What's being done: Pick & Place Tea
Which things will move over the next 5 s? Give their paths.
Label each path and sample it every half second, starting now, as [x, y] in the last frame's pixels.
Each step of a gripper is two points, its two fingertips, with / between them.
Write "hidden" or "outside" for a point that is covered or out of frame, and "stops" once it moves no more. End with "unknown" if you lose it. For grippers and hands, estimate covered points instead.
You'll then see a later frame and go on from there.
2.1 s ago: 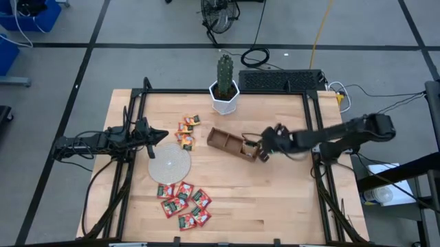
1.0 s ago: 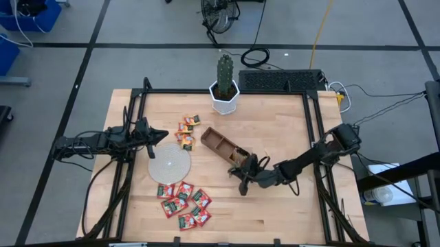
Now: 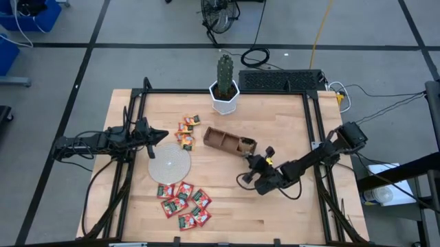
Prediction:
brown wooden compartment box: [230, 142] [231, 141] [232, 140] [233, 139] [234, 138] [234, 138] [234, 138] [234, 138] [235, 137] stops
brown and green tea packets: [247, 145] [248, 143] [249, 140] [251, 137] [252, 134] [252, 134] [252, 134] [252, 134] [252, 134] [255, 132] [255, 132]
robot's right gripper: [244, 154]/[244, 154] [243, 141]/[243, 141] [245, 141]/[245, 141] [249, 140]/[249, 140] [247, 139]/[249, 138] [246, 140]/[251, 137] [249, 134]/[254, 130] [241, 135]/[243, 131] [249, 136]/[249, 136] [249, 137]/[249, 137] [257, 136]/[257, 136]

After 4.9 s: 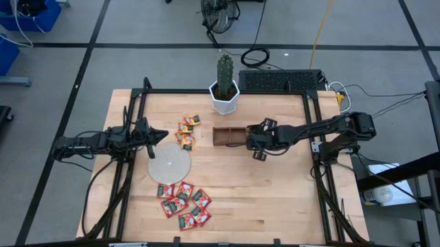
robot's right gripper: [258, 136]/[258, 136] [258, 137]/[258, 137] [255, 140]/[255, 140] [252, 144]/[252, 144] [251, 140]/[251, 140] [253, 142]/[253, 142] [253, 139]/[253, 139] [252, 144]/[252, 144] [259, 141]/[259, 141] [263, 142]/[263, 142] [263, 142]/[263, 142]

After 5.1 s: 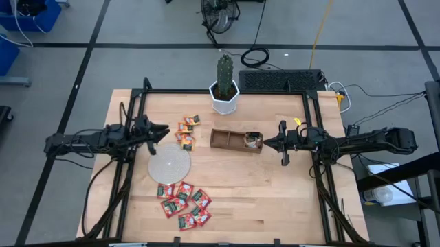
yellow tea packet: [192, 120] [192, 120] [192, 120] [192, 120] [191, 121] [190, 122] [195, 125] [202, 123] [199, 126] [197, 128] hidden
robot's left gripper: [170, 125]/[171, 129] [184, 113]/[190, 124] [195, 110]/[199, 119] [195, 117]/[198, 125] [193, 117]/[196, 126] [194, 125]/[194, 125] [197, 122]/[197, 122] [200, 121]/[201, 123] [199, 124]/[203, 134] [199, 124]/[202, 129] [197, 127]/[197, 127]

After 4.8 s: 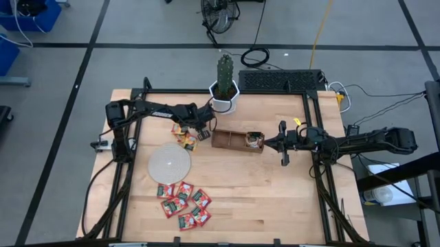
yellow tea packet: hidden hidden hidden [236, 132] [237, 135] [238, 138] hidden hidden hidden hidden [232, 145]
robot's left gripper: [199, 126]/[199, 127] [198, 125]/[199, 126] [223, 133]/[223, 133] [239, 139]/[239, 139] [241, 135]/[241, 136] [240, 138]/[240, 141] [239, 138]/[239, 141] [239, 135]/[240, 144] [239, 133]/[239, 146] [239, 134]/[239, 147] [230, 135]/[229, 147]

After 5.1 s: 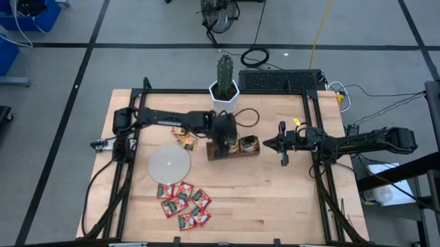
brown wooden compartment box: [233, 148] [233, 148] [233, 148] [232, 148] [229, 144] [224, 142] stops
brown and green tea packets: [249, 143] [249, 143] [249, 144] [248, 143] [244, 137] [240, 135] stops
yellow tea packet: [232, 145] [233, 146] [233, 146] [232, 148] hidden hidden hidden hidden [222, 139] stops
robot's left gripper: [231, 138]/[231, 149] [234, 147]/[234, 147] [234, 149]/[234, 149] [233, 155]/[233, 155] [231, 146]/[231, 146] [226, 141]/[226, 141] [228, 142]/[227, 143] [225, 134]/[225, 136] [184, 119]/[188, 125] [181, 125]/[188, 134] [177, 127]/[184, 134]

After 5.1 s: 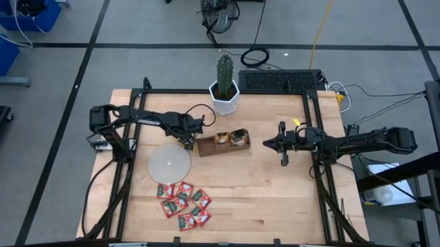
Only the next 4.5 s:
robot's left gripper: [177, 128]/[183, 135] [180, 128]/[186, 135] [179, 128]/[185, 134] [179, 128]/[185, 133] [178, 129]/[184, 134] [180, 130]/[182, 133] [182, 130]/[182, 130] [197, 125]/[198, 125] [221, 141]/[221, 141] [219, 139]/[219, 139]

